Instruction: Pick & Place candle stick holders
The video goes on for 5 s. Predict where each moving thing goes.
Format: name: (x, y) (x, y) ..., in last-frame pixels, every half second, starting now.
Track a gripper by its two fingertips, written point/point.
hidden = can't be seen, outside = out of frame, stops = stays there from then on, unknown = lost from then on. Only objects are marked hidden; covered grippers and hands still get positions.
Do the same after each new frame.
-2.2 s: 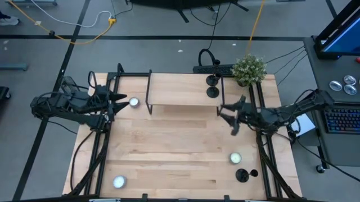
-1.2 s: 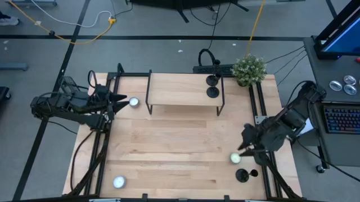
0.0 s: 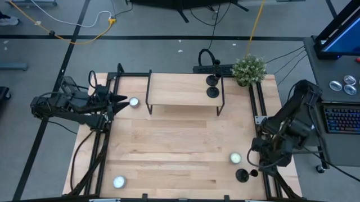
black candlestick holder: (246, 175) (246, 175) (246, 175) (247, 177) (243, 183) (219, 168) (194, 152) (186, 147) (182, 144) (177, 140) (177, 140)
robot's left gripper: (129, 97)/(131, 103) (129, 97)/(131, 103) (129, 97)/(131, 103) (129, 97)/(131, 102) (133, 96)/(135, 102) (147, 99)/(149, 105) (171, 119)/(170, 126) (182, 130)/(181, 139) (185, 137)/(184, 146) (188, 137)/(188, 145) (189, 140)/(189, 140)
robot's right gripper: (260, 171)/(262, 164) (256, 175)/(258, 169) (255, 175)/(257, 168) (255, 171)/(255, 170) (252, 180)/(252, 180) (223, 162)/(223, 162) (205, 144)/(205, 144) (194, 139)/(194, 139) (191, 135)/(191, 135) stops

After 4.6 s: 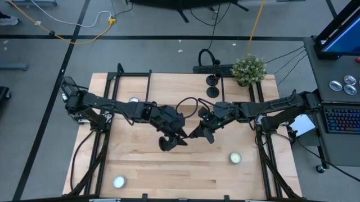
black candlestick holder: (177, 140) (176, 140) (171, 137) (169, 127) (184, 94) (196, 80) (201, 75) (201, 75) (202, 75) stops
robot's left gripper: (188, 137)/(187, 145) (189, 140)/(189, 140) (185, 140)/(185, 141) (177, 127)/(177, 128) (192, 87)/(192, 87) (205, 71)/(205, 72) (206, 67)/(206, 68) (207, 69)/(207, 69) stops
robot's right gripper: (191, 135)/(191, 135) (190, 135)/(190, 135) (191, 137)/(191, 135) (197, 139)/(198, 137) (209, 133)/(209, 133) (216, 130)/(216, 130) (216, 129)/(216, 129) (216, 126)/(216, 126) stops

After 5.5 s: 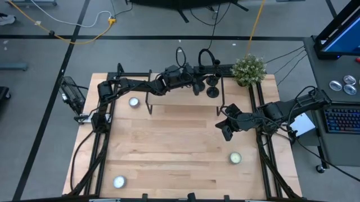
robot's left gripper: (207, 73)/(208, 76) (205, 73)/(208, 79) (195, 72)/(199, 81) (189, 79)/(191, 83) (191, 82)/(191, 82) (194, 83)/(194, 83) (195, 83)/(195, 83) (198, 86)/(198, 86) (194, 82)/(194, 82) (163, 84)/(163, 85) (124, 89)/(124, 89)

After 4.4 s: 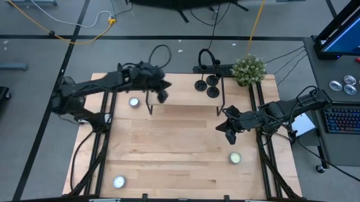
robot's left gripper: (171, 83)/(171, 83) (123, 87)/(123, 87) (122, 98)/(122, 98) (127, 93)/(129, 93) (128, 91)/(136, 93) (130, 96)/(139, 100) (129, 99)/(139, 103) (126, 101)/(136, 106) stops

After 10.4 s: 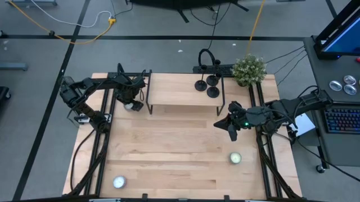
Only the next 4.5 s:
white candle in glass cup: (129, 105) (128, 106) (124, 104) (126, 86) (143, 76) (156, 78) (160, 79) stops
robot's left gripper: (125, 104)/(133, 109) (122, 105)/(131, 111) (120, 103)/(129, 108) (123, 82)/(133, 87) (148, 73)/(158, 79) (158, 76)/(167, 83) (155, 74)/(164, 80) (154, 76)/(163, 82) (150, 71)/(160, 77) (144, 86)/(152, 93)

